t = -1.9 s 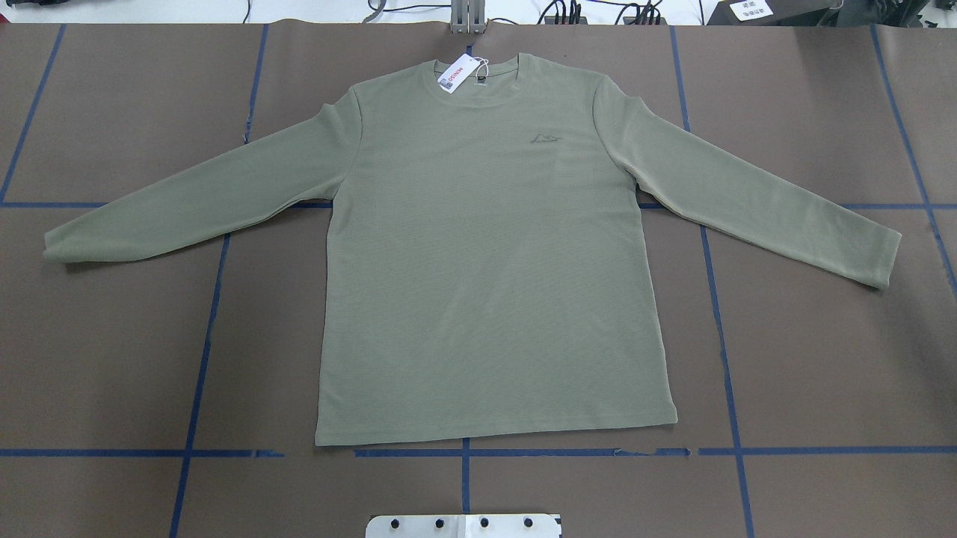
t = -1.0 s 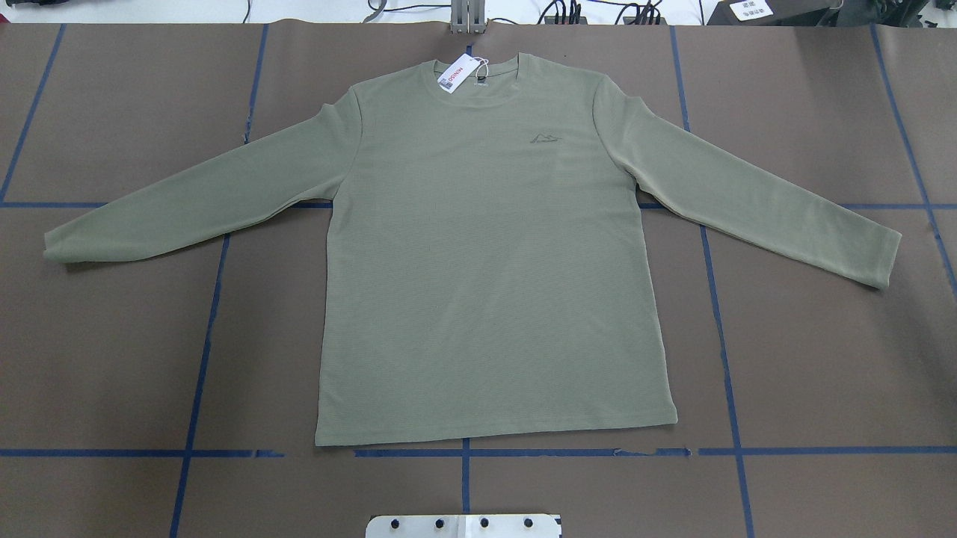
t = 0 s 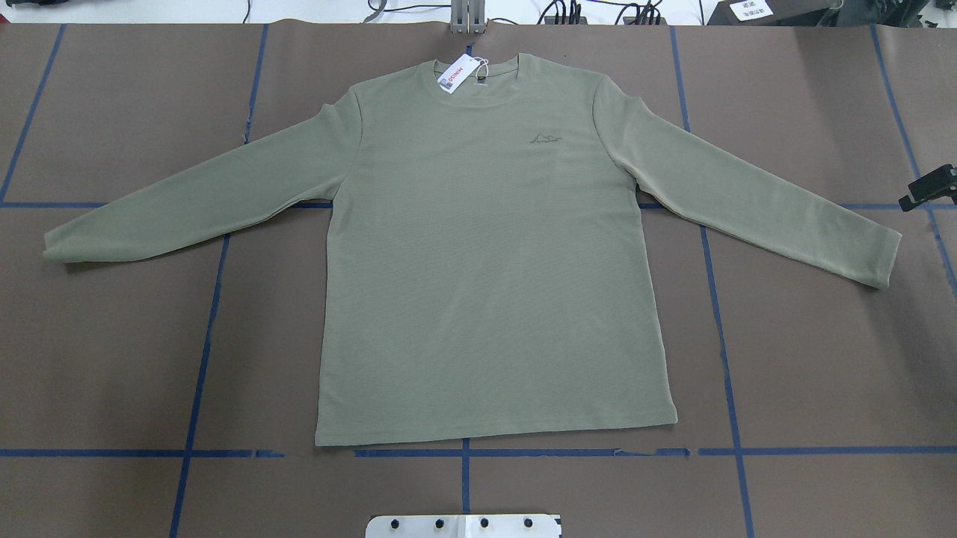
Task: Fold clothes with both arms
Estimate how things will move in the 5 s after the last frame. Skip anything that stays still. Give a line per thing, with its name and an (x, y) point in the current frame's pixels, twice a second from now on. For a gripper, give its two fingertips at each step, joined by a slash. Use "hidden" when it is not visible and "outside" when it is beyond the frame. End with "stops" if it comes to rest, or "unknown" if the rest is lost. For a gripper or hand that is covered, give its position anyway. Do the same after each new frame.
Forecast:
green long-sleeve shirt: (484, 245) (484, 245) (484, 245) (484, 245) (484, 245) (484, 245) (467, 247) (451, 250) stops
robot's right gripper: (902, 207)/(950, 201) (878, 214)/(924, 216) (878, 224)/(920, 230) (876, 233)/(912, 240) (892, 240)/(893, 241) (868, 221)/(869, 221) (750, 176)/(751, 176) (526, 116)/(527, 117) (380, 121)/(381, 122) (318, 135)/(341, 150) (285, 99)/(343, 138)

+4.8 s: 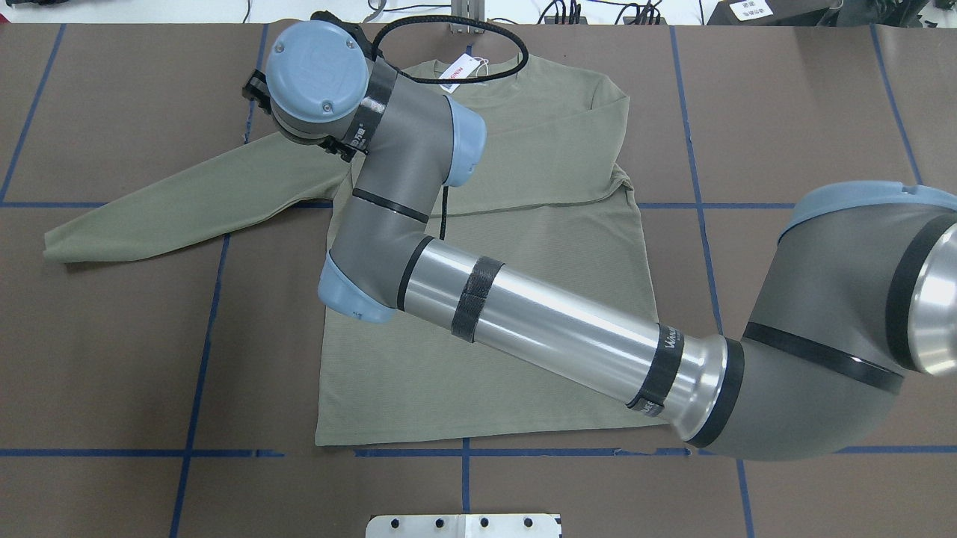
green long-sleeve shirt: (447, 251) (447, 251) (447, 251) (447, 251) (447, 251) (447, 251) (448, 251) (457, 252) (473, 255) (485, 257) (488, 259)
robot's left gripper: outside outside outside/(30, 202) (31, 228)/(72, 226) (39, 238)/(75, 236) (42, 241)/(70, 240) (67, 231)/(68, 231) (120, 196)/(121, 196) (285, 160)/(286, 160) (484, 128)/(485, 127) (567, 174)/(569, 173)
robot's right gripper: (277, 110)/(329, 143) (364, 106)/(421, 147) (488, 126)/(543, 165) (512, 131)/(565, 169) (514, 130)/(567, 169) (514, 130)/(567, 168) (513, 130)/(566, 168) (544, 127)/(596, 166) (626, 129)/(678, 161) (712, 146)/(764, 170) (735, 154)/(787, 176)

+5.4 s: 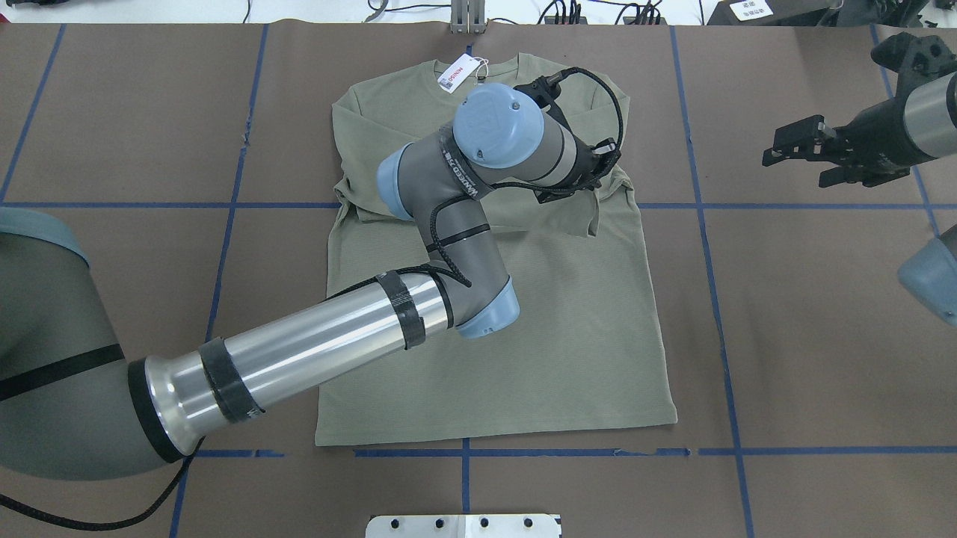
robot's left gripper: (592, 184)/(594, 183) (588, 182)/(624, 162) (533, 193)/(575, 167) (441, 204)/(482, 181) (381, 213)/(427, 196) (345, 221)/(393, 206) (341, 221)/(389, 205) (335, 222)/(384, 206) (332, 221)/(382, 205) (327, 236)/(376, 218) (323, 331)/(368, 313)
robot's right gripper: (764, 160)/(816, 180) (770, 164)/(823, 183) (747, 179)/(799, 198) (696, 215)/(746, 236) (681, 277)/(732, 303) (650, 350)/(695, 381) (649, 397)/(688, 425) (657, 407)/(682, 425) (662, 417)/(677, 427) (668, 426)/(668, 427) (663, 427)/(664, 427)

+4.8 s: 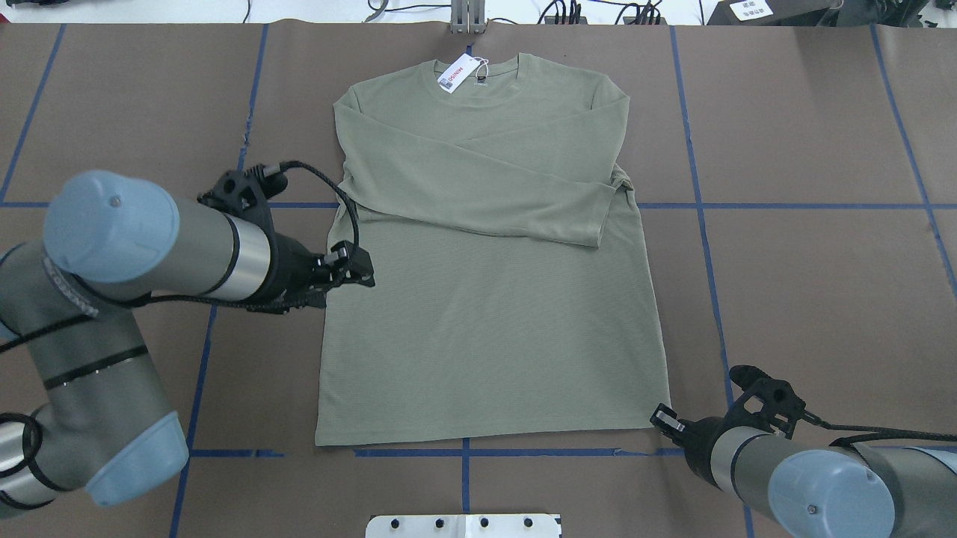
green long-sleeve shirt: (489, 260) (489, 260) (489, 260) (489, 260) (489, 260) (489, 260) (486, 266) (472, 291) (463, 310) (467, 284) (466, 237)
robot's left gripper: (325, 298)/(371, 279) (309, 386)/(357, 367) (293, 442)/(344, 421) (303, 453)/(340, 439) (309, 454)/(339, 442) (324, 446)/(325, 446) (307, 452)/(307, 451) (274, 500)/(274, 500) (258, 528)/(258, 528) (288, 422)/(289, 422) (295, 233)/(296, 233)
robot's right gripper: (665, 427)/(665, 427) (664, 427)/(664, 428) (665, 426)/(665, 427) (665, 425)/(666, 425) (665, 425)/(665, 425) (667, 424)/(667, 424) (659, 433)/(659, 433) (638, 481)/(638, 481) (638, 498)/(638, 498) (660, 414)/(660, 414) (646, 290)/(646, 290)

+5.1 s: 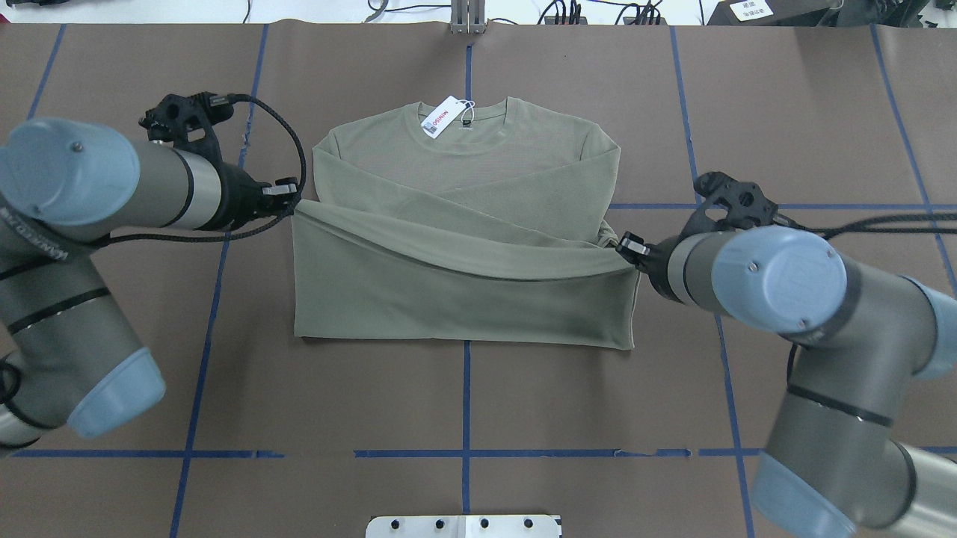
green long-sleeve shirt: (465, 227) (464, 216) (462, 204) (463, 202) (463, 202) (464, 202) (464, 202) (473, 212) (483, 224) (500, 247) (545, 329)
robot's left gripper: (288, 205)/(289, 204) (289, 130)/(290, 130) (301, 113)/(302, 113) (299, 118)/(308, 116) (300, 111)/(320, 106) (297, 110)/(317, 106) (297, 111)/(317, 106) (297, 111)/(317, 106) (299, 110)/(319, 105) (311, 126)/(331, 121) (342, 190)/(362, 181)
robot's right gripper: (643, 261)/(644, 261) (638, 172)/(638, 172) (627, 158)/(627, 158) (617, 151)/(622, 153) (601, 155)/(632, 172) (603, 198)/(635, 228) (601, 238)/(633, 269) (602, 256)/(622, 276) (617, 273)/(618, 274) (636, 363)/(637, 364) (644, 504)/(645, 504)

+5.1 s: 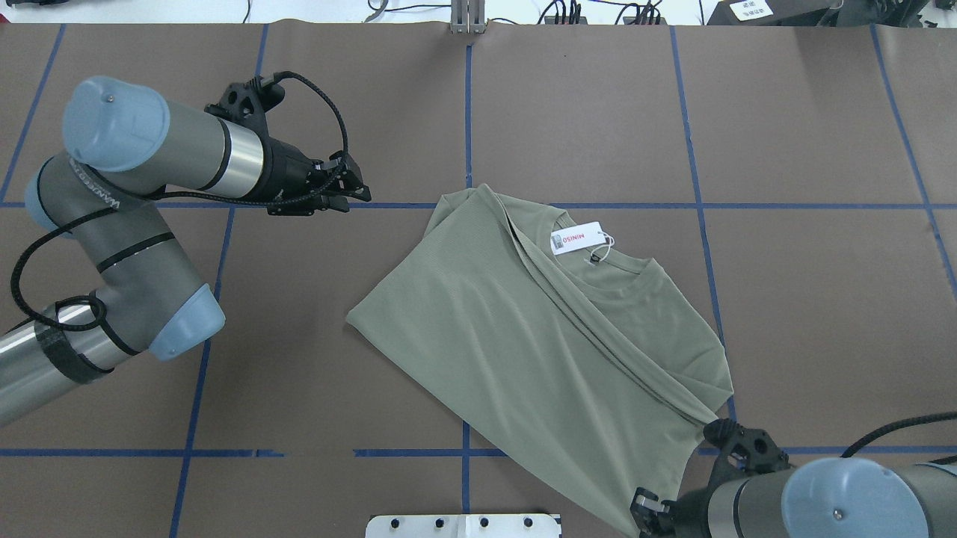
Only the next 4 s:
green long-sleeve shirt: (555, 347) (556, 363) (556, 365) (556, 365) (556, 365) (546, 361) (502, 316) (477, 284) (467, 267)
robot's left gripper: (350, 207)/(369, 197) (354, 261)/(383, 246) (342, 326)/(379, 307) (349, 348)/(384, 331) (353, 338)/(379, 326) (356, 318)/(358, 317) (345, 205)/(347, 205) (369, 109)/(371, 108) (341, 119)/(370, 107)
robot's right gripper: (645, 532)/(647, 534) outside (640, 424)/(694, 468) (637, 347)/(685, 390) (637, 344)/(685, 387) (637, 344)/(685, 387) (637, 342)/(685, 385) (636, 333)/(683, 377) (594, 310)/(640, 350)

